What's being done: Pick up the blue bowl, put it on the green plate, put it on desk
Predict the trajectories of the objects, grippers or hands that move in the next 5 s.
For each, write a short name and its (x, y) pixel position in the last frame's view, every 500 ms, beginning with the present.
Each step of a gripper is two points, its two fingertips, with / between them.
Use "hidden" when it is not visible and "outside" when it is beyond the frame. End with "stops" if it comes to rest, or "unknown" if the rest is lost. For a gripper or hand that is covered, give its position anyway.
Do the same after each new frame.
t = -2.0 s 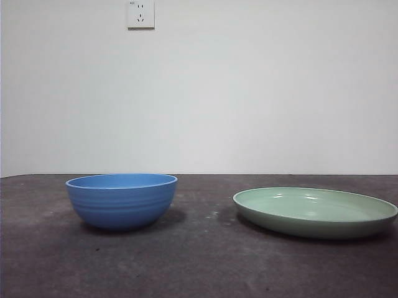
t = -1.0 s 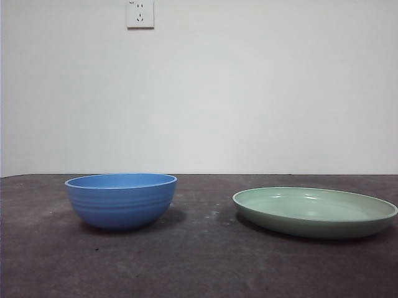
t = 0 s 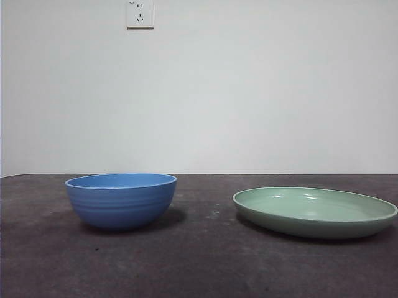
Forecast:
blue bowl: (121, 202) (121, 202) (121, 202) (121, 202) (121, 202) (121, 202) (121, 202) (121, 202) (121, 202) (123, 197) (135, 165)
left gripper: outside outside outside outside outside (23, 73)/(72, 37) (47, 134)/(98, 122) (58, 179)/(106, 172) (66, 197)/(100, 192) (81, 190)/(87, 189) (93, 159)/(99, 157)

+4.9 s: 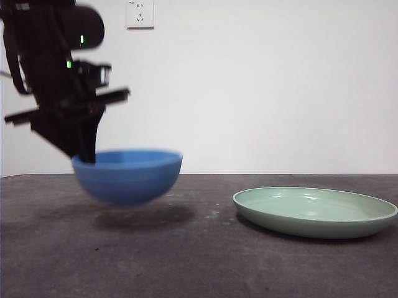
blue bowl: (127, 177) (165, 119) (222, 102) (281, 129) (300, 175) (304, 190) (307, 194) stops
left gripper: (86, 171)/(91, 169) (121, 115)/(127, 113) (176, 105)/(181, 102) (233, 132)/(238, 129) (250, 174)/(255, 172) (254, 187)/(259, 185) (248, 189)/(271, 184) (237, 118)/(264, 108) outside outside (121, 9)/(134, 0)

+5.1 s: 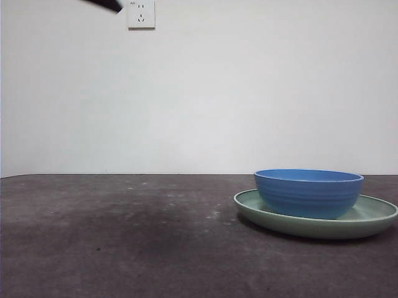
blue bowl: (308, 195) (308, 195) (308, 195) (308, 195) (308, 195) (308, 195) (308, 195) (296, 157) (248, 130) (197, 157) (182, 187)
green plate: (315, 212) (315, 212) (315, 212) (315, 212) (315, 212) (315, 212) (316, 213) (303, 174) (252, 148) (201, 175) (185, 204)
left gripper: (121, 9)/(134, 0) (106, 16)/(119, 0) (103, 18)/(116, 0) (103, 18)/(116, 0) (102, 19)/(115, 0) (102, 18)/(116, 0) (102, 18)/(116, 0) (103, 18)/(116, 0) (103, 18)/(116, 0) (101, 20)/(115, 0) (97, 22)/(113, 0)
right gripper: outside outside outside outside (384, 145)/(397, 153) (371, 182)/(397, 192) (371, 207)/(384, 211) (359, 171)/(366, 173) (310, 147)/(316, 148) (261, 171)/(267, 171) (248, 187)/(259, 189)

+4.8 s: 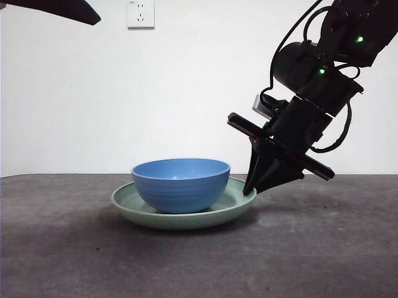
left gripper: (98, 22)/(113, 0) (97, 22)/(113, 0) (94, 28)/(111, 0) (83, 41)/(105, 7) (76, 47)/(103, 17) (76, 47)/(103, 17) (77, 47)/(102, 19) (84, 38)/(94, 28) (85, 37)/(92, 30) (78, 27)/(85, 21) outside
right gripper: (245, 194)/(252, 195) (252, 175)/(270, 180) (268, 119)/(293, 130) (298, 29)/(324, 41) (319, 0)/(345, 8) (323, 0)/(350, 8) (325, 0)/(348, 5) outside outside outside outside

